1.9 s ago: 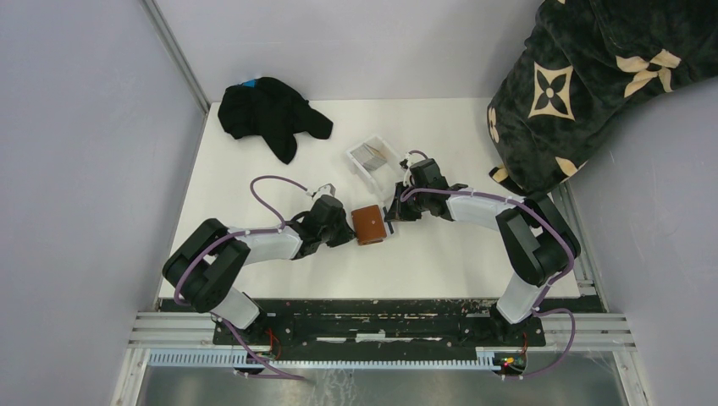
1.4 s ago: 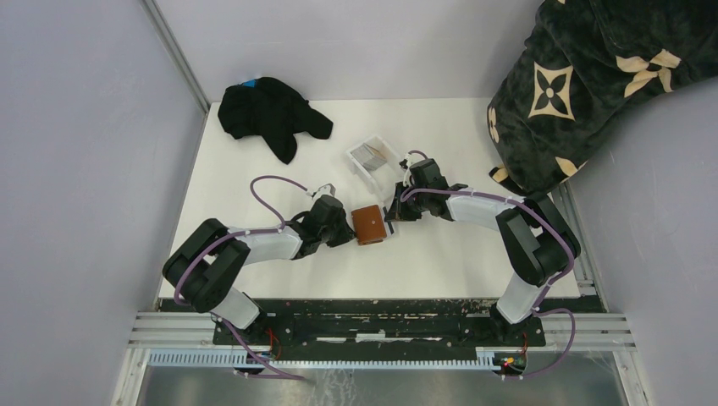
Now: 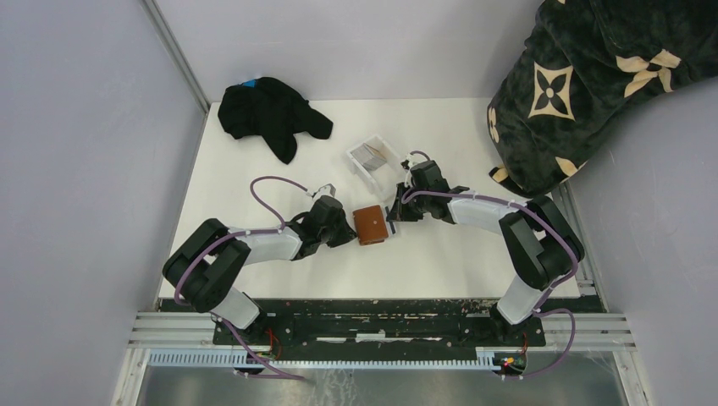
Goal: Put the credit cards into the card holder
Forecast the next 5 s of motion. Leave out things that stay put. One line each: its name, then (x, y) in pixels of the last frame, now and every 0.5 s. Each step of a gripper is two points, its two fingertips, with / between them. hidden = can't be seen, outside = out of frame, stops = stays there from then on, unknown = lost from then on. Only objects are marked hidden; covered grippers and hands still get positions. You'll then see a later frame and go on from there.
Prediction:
gray credit card with black stripe: (388, 223) (387, 223) (384, 222) (387, 223) (386, 222) (386, 221) (386, 219) (386, 218) (384, 216) (376, 216) (362, 220)
robot's right gripper: (389, 218)/(389, 218) (387, 219)/(387, 219) (384, 218)/(384, 218) (388, 219)/(388, 219) (386, 218)/(386, 218) (386, 217)/(386, 217) (386, 216)/(386, 216) (385, 214)/(385, 214) (384, 213)/(384, 213) (376, 213)/(376, 213) (361, 214)/(361, 214)

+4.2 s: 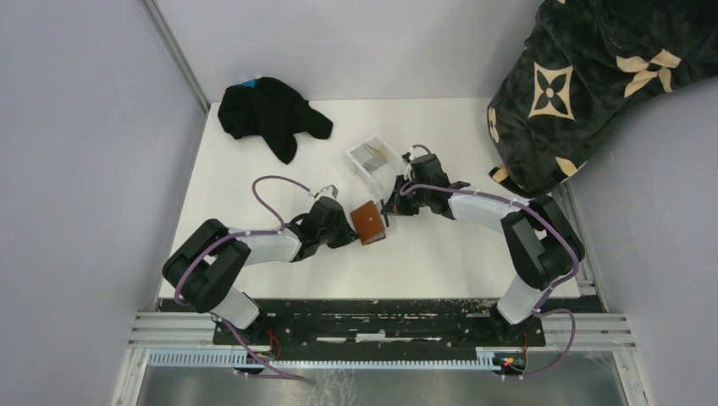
brown leather card holder: (368, 223) (365, 224) (354, 228) (342, 233) (338, 235) (340, 236) (342, 234) (344, 233) (348, 231) stops
gray credit card with black stripe: (383, 215) (371, 217) (355, 223) (350, 235) (350, 236) (350, 237) (350, 234) (351, 230) (353, 226) stops
robot's left gripper: (356, 236)/(356, 236) (354, 238)/(354, 238) (347, 245)/(347, 245) (337, 254)/(337, 254) (321, 262)/(321, 262) (329, 236)/(329, 236) (326, 251)/(326, 251) (329, 245)/(329, 245) stops
robot's right gripper: (382, 212)/(382, 212) (369, 213)/(369, 213) (353, 218)/(353, 218) (346, 235)/(346, 235) (350, 234)/(350, 234) (349, 234)/(349, 234) (349, 234)/(349, 234) (346, 224)/(346, 224) (351, 217)/(351, 217) stops

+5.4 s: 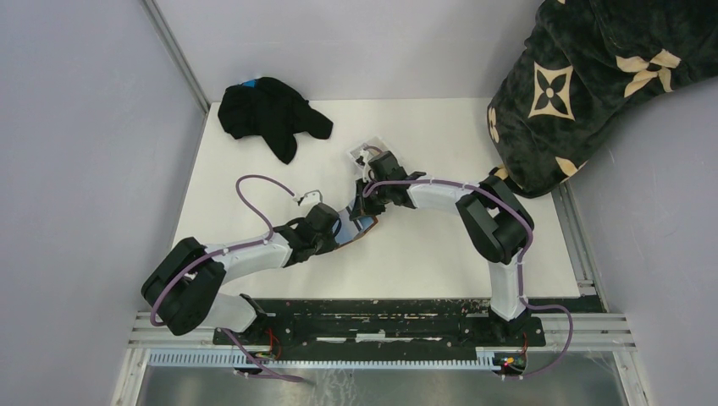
robot's right gripper: (351, 219)/(351, 219) (352, 219)/(352, 219) (348, 221)/(355, 220) (352, 221)/(360, 219) (353, 222)/(365, 220) (353, 222)/(368, 219) (352, 225)/(366, 221) (351, 226)/(365, 223) (356, 228)/(366, 226) (366, 224)/(366, 224) (366, 222)/(366, 222)

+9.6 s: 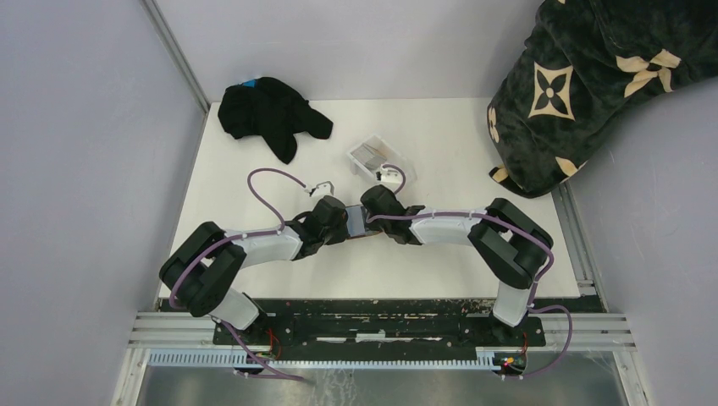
robot's left gripper: (346, 234)/(346, 234) (347, 233)/(347, 233) (347, 232)/(347, 232) (343, 238)/(345, 237) (331, 242)/(341, 240) (329, 223)/(341, 220) (339, 201)/(352, 198) (337, 180)/(348, 175) (347, 173)/(355, 169) stops
robot's right gripper: (368, 218)/(368, 218) (364, 223)/(370, 223) (365, 225)/(378, 224) (369, 223)/(382, 222) (374, 221)/(387, 219) (374, 216)/(386, 214) (371, 196)/(384, 195) (371, 130)/(386, 129) (369, 150)/(383, 147) (367, 150)/(379, 147) (365, 151)/(377, 148)

